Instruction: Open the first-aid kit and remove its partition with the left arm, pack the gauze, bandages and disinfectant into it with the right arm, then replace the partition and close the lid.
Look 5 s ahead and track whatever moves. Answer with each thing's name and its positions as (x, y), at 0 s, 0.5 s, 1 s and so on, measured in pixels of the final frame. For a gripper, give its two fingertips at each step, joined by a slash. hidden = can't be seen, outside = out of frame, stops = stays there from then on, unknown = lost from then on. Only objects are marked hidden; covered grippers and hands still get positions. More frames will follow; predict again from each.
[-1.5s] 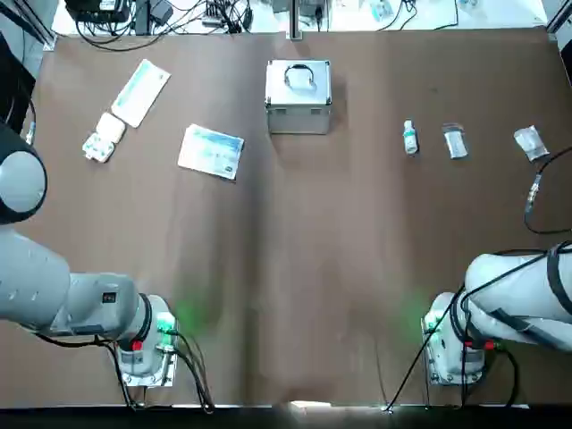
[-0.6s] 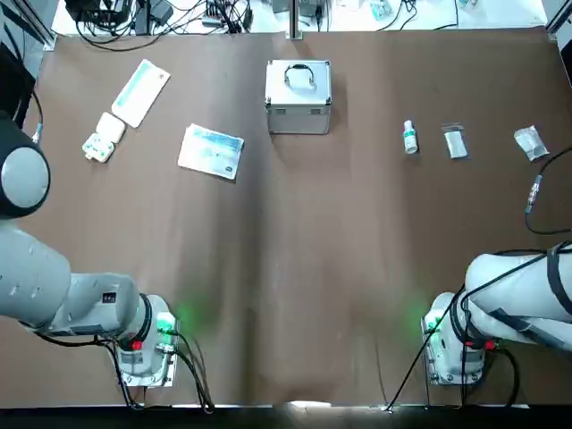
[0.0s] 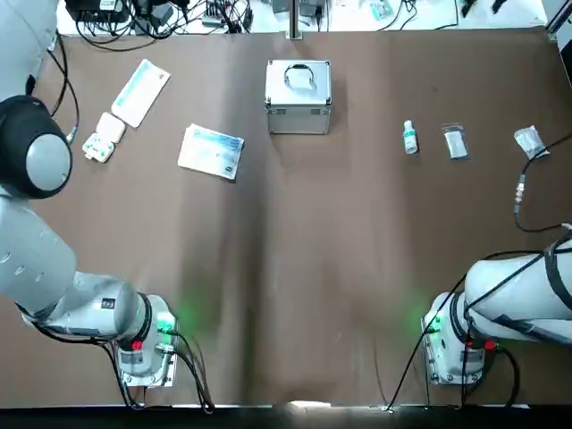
left gripper: outside outside outside (255, 56)/(264, 26) (265, 57)/(270, 26) (275, 59)/(277, 28) (283, 67)/(285, 37) (288, 76)/(290, 46) (292, 83)/(294, 54) (293, 88)/(296, 59) (293, 90)/(296, 62)
right gripper: (464, 16)/(494, 13) (423, 27)/(450, 31) (382, 37)/(406, 50) (348, 47)/(368, 68) (338, 56)/(354, 79) (330, 64)/(342, 89) (327, 69)/(335, 96) (326, 71)/(332, 99) stops

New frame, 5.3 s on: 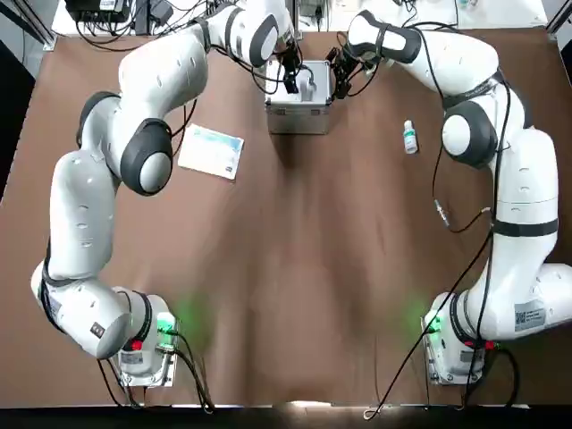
left gripper: (294, 93)/(297, 65) (294, 87)/(296, 70) (294, 83)/(295, 71) (293, 78)/(294, 72) (294, 76)/(295, 71) (293, 78)/(294, 72) (293, 83)/(294, 78) (294, 92)/(295, 87) (297, 105)/(297, 100) (299, 119)/(300, 114) (299, 128)/(300, 122)

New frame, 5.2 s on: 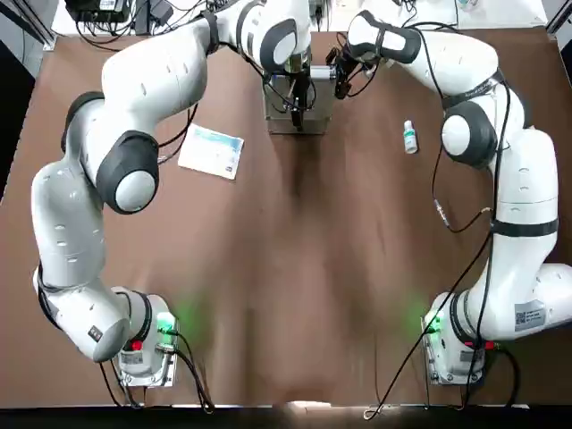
left gripper: (299, 130)/(299, 124) (297, 130)/(301, 126) (299, 132)/(307, 118) (281, 88)/(290, 63) (258, 65)/(276, 44) (241, 34)/(259, 19) (246, 42)/(269, 28) (253, 53)/(281, 39) (261, 61)/(287, 49) (268, 70)/(293, 60) (273, 75)/(297, 67)
right gripper: (326, 72)/(332, 100) (326, 72)/(332, 100) (326, 72)/(332, 100) (326, 71)/(332, 99) (328, 62)/(335, 88) (356, 32)/(365, 57) (389, 19)/(406, 40) (422, 7)/(448, 23) (438, 8)/(467, 16) (453, 10)/(484, 11) (458, 12)/(489, 11)

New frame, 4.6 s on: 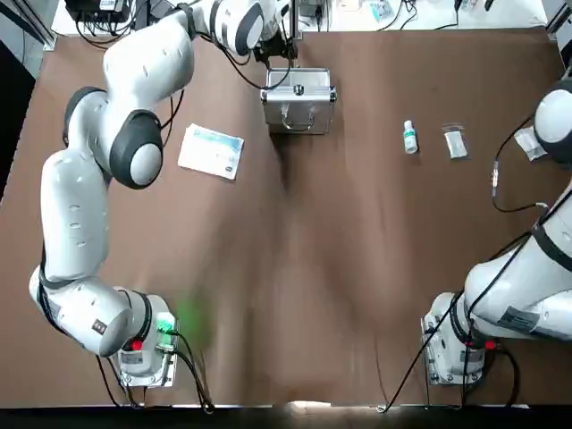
left gripper: (270, 72)/(294, 63) (274, 76)/(297, 68) (278, 81)/(300, 74) (283, 86)/(303, 79) (286, 87)/(302, 82) (288, 88)/(300, 85) stops
right gripper: (456, 11)/(487, 10) (459, 13)/(490, 11) (461, 15)/(492, 13) (463, 19)/(493, 16) (448, 41)/(476, 40) (433, 64)/(459, 64) (417, 90)/(441, 91) (404, 122)/(426, 123) (402, 134)/(423, 136) (402, 143)/(419, 145) (405, 146)/(417, 147)

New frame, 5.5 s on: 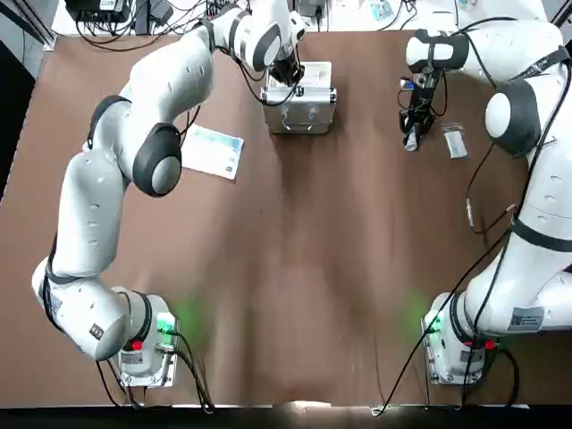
white partition tray: (299, 80) (298, 61) (276, 27) (240, 8) (206, 21) (211, 44) (216, 60) (218, 66) (221, 72) stops
small white disinfectant bottle: (412, 136) (404, 118) (377, 81) (333, 79) (316, 84) hidden hidden hidden hidden hidden hidden
left gripper: (291, 86)/(297, 84) (287, 66)/(293, 64) (267, 34)/(273, 32) (231, 13)/(236, 12) (196, 25)/(201, 23) (202, 46)/(207, 44) (203, 57)/(211, 56) (197, 54)/(211, 53) (190, 50)/(211, 49) outside outside
right gripper: (405, 144)/(417, 145) (396, 123)/(409, 125) (368, 85)/(381, 88) (325, 80)/(338, 85) (307, 86)/(320, 90) (306, 88)/(318, 93) (313, 82)/(327, 89) (332, 65)/(351, 75) (352, 47)/(374, 62) (397, 81)/(419, 90) (443, 114)/(464, 119)

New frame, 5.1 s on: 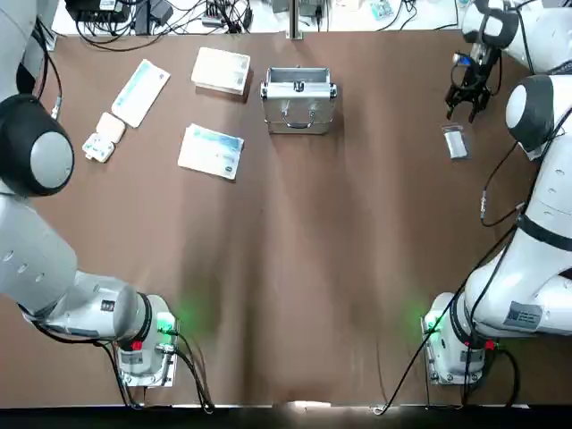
wrapped white bandage roll: (455, 142) (455, 142) (455, 142) (456, 142) (456, 142) (457, 142) (457, 141) (459, 141) (460, 140) (441, 123) (415, 100)
right gripper: (449, 119)/(470, 122) (445, 136)/(465, 139) (445, 142)/(463, 144) (445, 144)/(461, 145) (446, 146)/(460, 145) (448, 147)/(459, 145) (451, 145)/(458, 145) (453, 143)/(458, 143) (455, 141)/(459, 140) (436, 122)/(441, 121) (411, 95)/(417, 96)

